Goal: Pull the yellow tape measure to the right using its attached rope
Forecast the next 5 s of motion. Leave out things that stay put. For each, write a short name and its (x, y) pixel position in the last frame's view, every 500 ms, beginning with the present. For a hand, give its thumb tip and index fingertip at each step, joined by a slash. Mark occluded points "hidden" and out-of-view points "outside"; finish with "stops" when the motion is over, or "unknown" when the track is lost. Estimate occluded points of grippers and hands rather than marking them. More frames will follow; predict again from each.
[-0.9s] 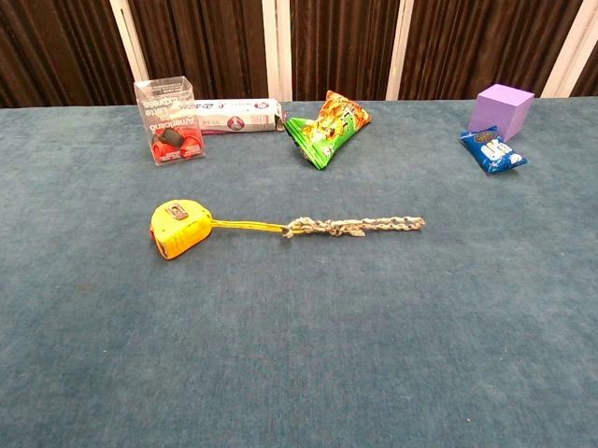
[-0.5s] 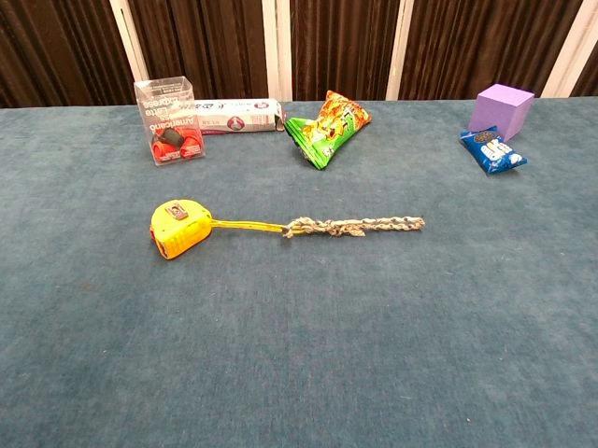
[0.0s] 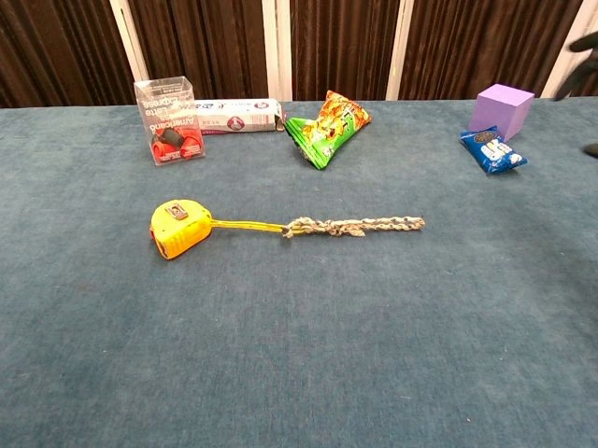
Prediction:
yellow tape measure: (181, 228) (181, 228) (181, 228) (181, 228) (181, 228) (185, 228) (212, 229) (280, 229) (377, 226) (484, 219) (534, 216)
beige braided rope: (352, 226) (352, 226) (352, 226) (352, 226) (353, 225) (359, 217) (390, 198) (460, 178) (554, 154) hidden hidden
white and black robot hand: (585, 148)/(558, 98) (455, 196)/(447, 172) (426, 216)/(422, 198) (414, 224)/(413, 212) (414, 222)/(416, 214) (422, 213)/(426, 205) (459, 188)/(463, 180) (533, 153)/(537, 145) outside outside outside

